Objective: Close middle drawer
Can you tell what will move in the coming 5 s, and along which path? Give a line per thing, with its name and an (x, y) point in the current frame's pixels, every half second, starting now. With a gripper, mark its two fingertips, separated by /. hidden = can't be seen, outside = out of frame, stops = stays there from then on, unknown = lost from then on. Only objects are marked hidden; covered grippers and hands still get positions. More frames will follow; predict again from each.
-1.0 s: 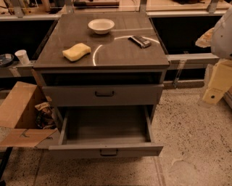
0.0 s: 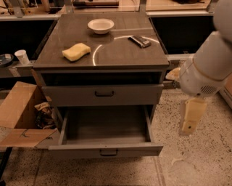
robot gripper: (166, 77)/(184, 134) (154, 102)/(174, 154) (151, 113)/(169, 163) (148, 123)/(165, 171) (145, 133)/(162, 177) (144, 144)/(158, 181) (145, 158)/(152, 178) (144, 162)/(145, 166) (142, 156)/(143, 160) (141, 156)/(143, 160) (141, 153)/(145, 165)

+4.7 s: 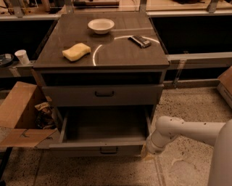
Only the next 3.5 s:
gray drawer with black handle: (107, 131) (107, 130) (107, 125) (107, 118) (107, 115) (107, 114) stops
robot gripper: (141, 156)/(143, 160) (141, 151)/(146, 168) (138, 142)/(145, 163) (135, 132)/(142, 153) (135, 127)/(140, 146) (135, 125)/(140, 143) (136, 122)/(144, 145) (137, 120)/(145, 146)

